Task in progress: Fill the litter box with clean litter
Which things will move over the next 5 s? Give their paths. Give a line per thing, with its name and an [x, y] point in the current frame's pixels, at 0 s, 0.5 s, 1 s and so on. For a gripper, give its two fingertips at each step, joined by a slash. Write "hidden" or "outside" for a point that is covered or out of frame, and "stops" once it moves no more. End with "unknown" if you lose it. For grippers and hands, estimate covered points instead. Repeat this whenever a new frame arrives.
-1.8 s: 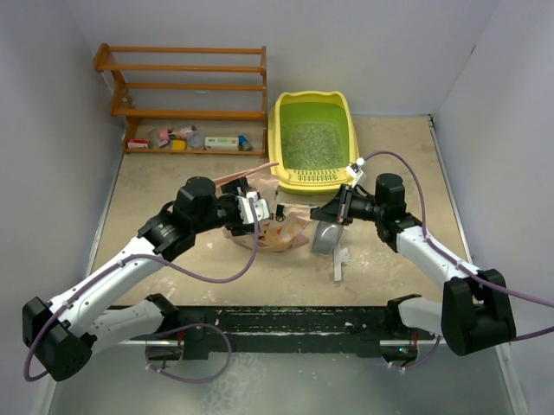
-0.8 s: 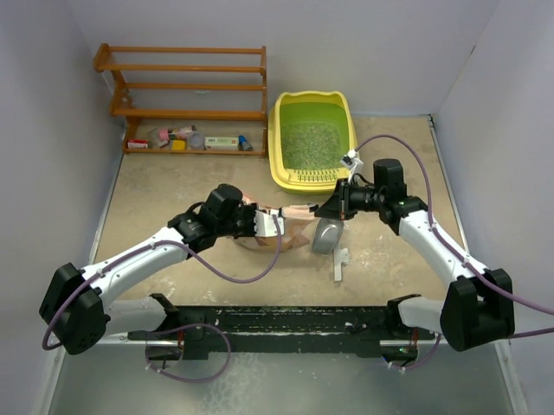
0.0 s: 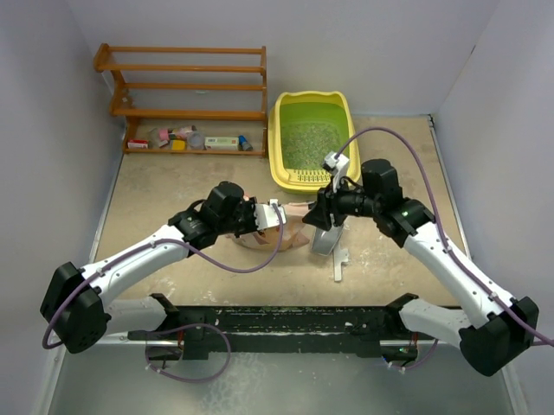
robot's left gripper: [258, 216]/[258, 216] [259, 217]/[259, 217] [260, 217]/[260, 217] [261, 217]/[261, 217] [270, 209]/[273, 223] [292, 217]/[292, 233] [295, 218]/[295, 225] [297, 222]/[297, 222] [295, 223]/[295, 223] [282, 213]/[283, 229] [267, 194]/[271, 218]
robot's right gripper: [304, 217]/[312, 208] [299, 215]/[308, 203] [295, 222]/[304, 207] [295, 222]/[295, 221] [298, 225]/[298, 225] [298, 226]/[298, 226] [301, 225]/[301, 225] [300, 226]/[304, 220] [302, 228]/[303, 226] stops

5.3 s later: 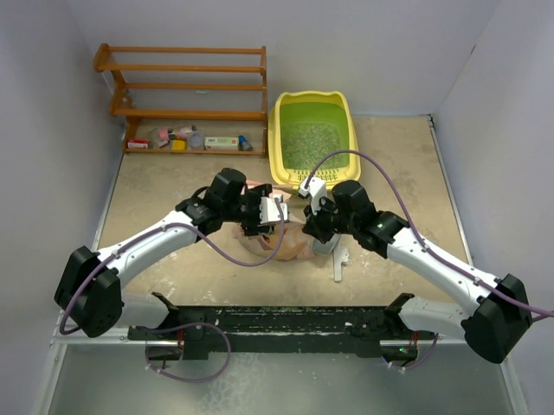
pink cat litter bag: [273, 223] [274, 226] [268, 225] [264, 218] [265, 218] [265, 218] [265, 218] [265, 217] [265, 215] stops
white bag sealing clip: [338, 259] [338, 259] [338, 259] [338, 259] [338, 259] [338, 259] [338, 259] [339, 253] [351, 245] [301, 238] [283, 250]
robot's left gripper: [270, 201]/[272, 226] [242, 201]/[243, 212] [240, 198]/[240, 198] [233, 202]/[233, 202] [235, 205]/[235, 205] [235, 204]/[235, 204] [235, 205]/[235, 205] [235, 204]/[236, 204] [232, 192]/[242, 199] [247, 186]/[256, 199] [270, 214]/[272, 228]
robot's right gripper: [303, 228]/[303, 228] [303, 225]/[304, 225] [299, 219]/[299, 219] [294, 205]/[294, 204] [317, 195]/[330, 191] [344, 246]/[358, 247] [342, 254]/[350, 255] [346, 253]/[346, 253] [354, 241]/[354, 241] [302, 236]/[302, 236] [288, 244]/[288, 244]

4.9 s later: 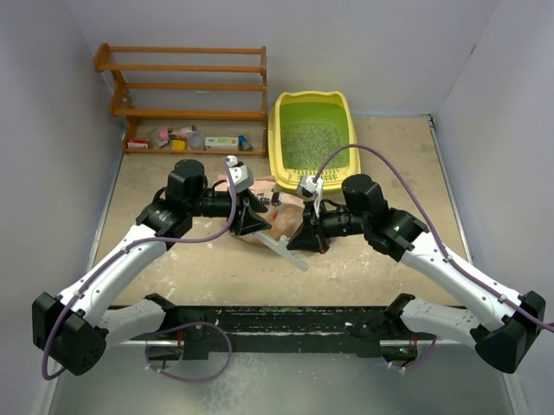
white bag sealing clip: [282, 249] [290, 257] [293, 258] [294, 253] [294, 252] [293, 253] [295, 246] [305, 215] [305, 210] stops
robot's left gripper: [269, 211]/[272, 225] [273, 228]/[269, 243] [275, 231]/[271, 243] [277, 237]/[275, 246] [276, 241]/[276, 241] [275, 244]/[275, 244] [276, 226]/[276, 236] [248, 192]/[256, 204] [236, 192]/[241, 207] [241, 193]/[242, 197] [242, 198]/[242, 198]
robot's right gripper: [287, 244]/[287, 244] [297, 255]/[297, 255] [298, 254]/[298, 254] [299, 248]/[299, 248] [298, 248]/[300, 243] [298, 251]/[302, 240] [300, 243]/[300, 243] [313, 201]/[314, 201] [309, 206]/[309, 206] stops

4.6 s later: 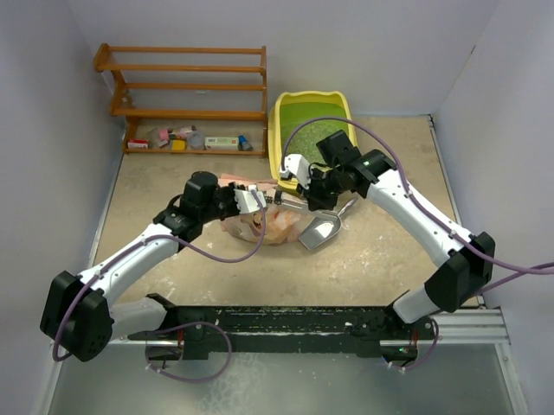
white bag sealing clip: [307, 209] [306, 207] [306, 204] [305, 198] [302, 193] [303, 188] [303, 200] [303, 200] [303, 201] [300, 204] [296, 208]
robot's right gripper: [311, 205]/[311, 205] [309, 204]/[309, 203] [308, 201]/[308, 200] [307, 195]/[307, 195] [302, 194]/[302, 194] [308, 186]/[308, 186] [306, 195]/[306, 195] [304, 197]/[304, 197] [305, 196]/[305, 196] [303, 202]/[303, 201] [301, 207]/[301, 206]

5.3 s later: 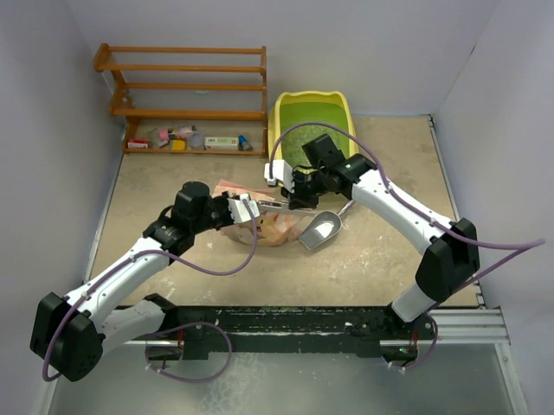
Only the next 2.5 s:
white bag sealing clip: [288, 208] [282, 209] [274, 205] [263, 204] [258, 202] [257, 202]
robot's left gripper: [239, 204]/[239, 204] [240, 205]/[240, 205] [239, 196]/[243, 207] [227, 176]/[244, 203] [190, 159]/[224, 166] [172, 175]/[206, 174]
robot's right gripper: [289, 206]/[289, 205] [279, 205]/[279, 205] [276, 208]/[277, 200] [288, 202]/[305, 174] [319, 207]/[350, 196] [317, 223]/[347, 217]

